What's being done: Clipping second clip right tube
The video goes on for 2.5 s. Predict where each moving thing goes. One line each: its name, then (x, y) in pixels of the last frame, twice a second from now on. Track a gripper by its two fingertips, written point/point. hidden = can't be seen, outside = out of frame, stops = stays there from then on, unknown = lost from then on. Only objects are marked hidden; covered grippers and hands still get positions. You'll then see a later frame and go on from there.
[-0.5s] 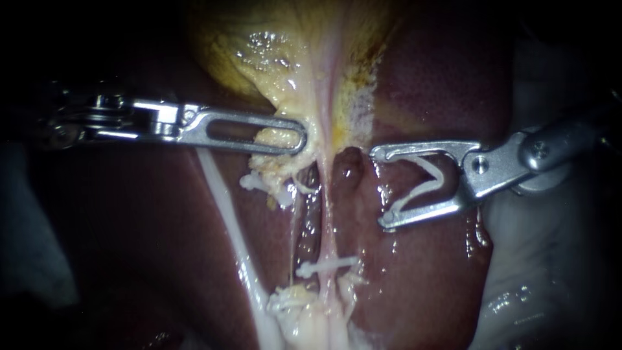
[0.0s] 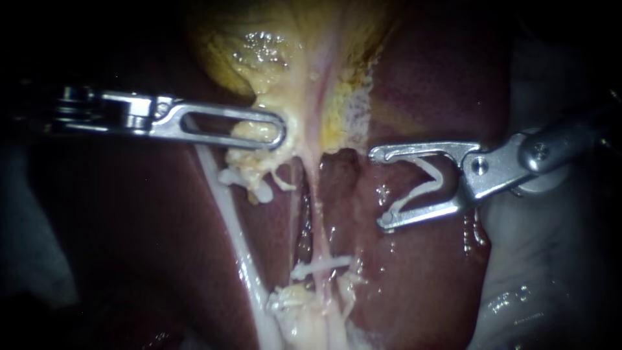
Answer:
white surgical clip: (414, 186) (395, 193) (354, 225) (315, 255) (305, 256) (307, 253)
yellow gallbladder with ducts: (295, 87) (284, 81) stops
left gripper: (287, 130)/(284, 135) (267, 122)/(265, 126) (269, 123)/(267, 128) stops
right gripper: (370, 154)/(379, 227) (353, 162)/(359, 232) (319, 201)/(317, 261) (286, 236)/(277, 288) (276, 255)/(273, 270) (278, 252)/(275, 265)

